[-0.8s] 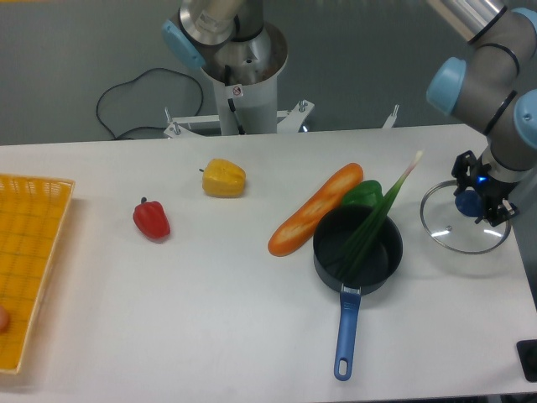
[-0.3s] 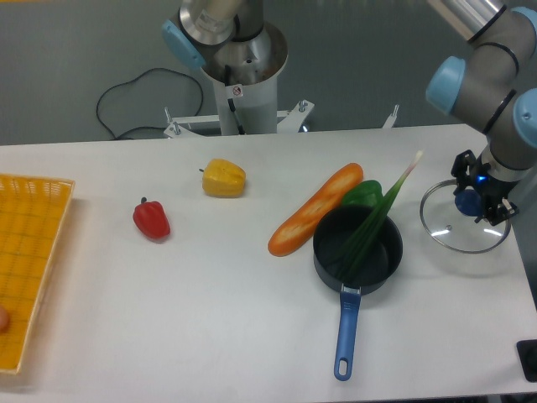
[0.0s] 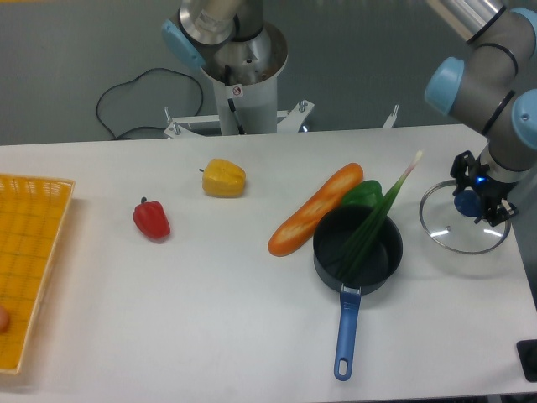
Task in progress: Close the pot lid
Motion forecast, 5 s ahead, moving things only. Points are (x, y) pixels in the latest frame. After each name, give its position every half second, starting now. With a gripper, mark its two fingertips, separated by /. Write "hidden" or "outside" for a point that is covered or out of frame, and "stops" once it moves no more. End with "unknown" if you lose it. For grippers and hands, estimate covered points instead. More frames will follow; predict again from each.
glass pot lid with blue knob: (465, 217) (465, 221) (467, 224) (468, 223) (459, 213) (443, 199) (425, 191) (403, 200) (389, 209) (381, 217) (378, 221)
gripper: (476, 216)/(460, 196) (475, 219)/(459, 200) (478, 223)/(461, 204) (483, 223)/(463, 204) (473, 217)/(453, 198) (460, 193)/(441, 174) (437, 192)/(418, 173) (415, 196)/(396, 177) (401, 208)/(381, 189) (388, 216)/(367, 199) (387, 221)/(366, 205)

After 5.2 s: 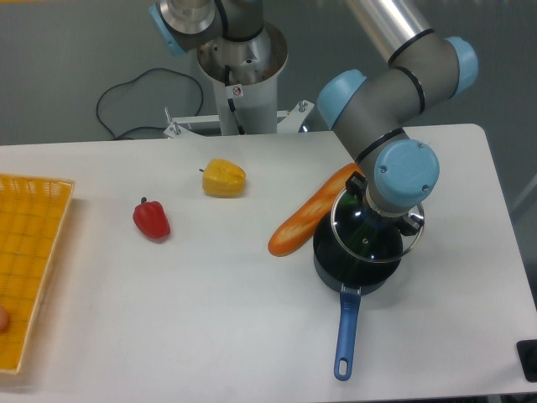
glass pot lid with blue knob: (378, 222) (376, 224) (375, 229) (374, 234) (372, 238) (368, 240) stops
gripper: (387, 220)/(366, 205) (386, 220)/(365, 205) (386, 225)/(364, 211) (384, 231)/(362, 217) (384, 235)/(361, 222) (379, 238)/(357, 225) (377, 240)/(354, 226) (378, 241)/(351, 226) (385, 244)/(345, 221) (394, 236)/(352, 209) (410, 206)/(371, 175)

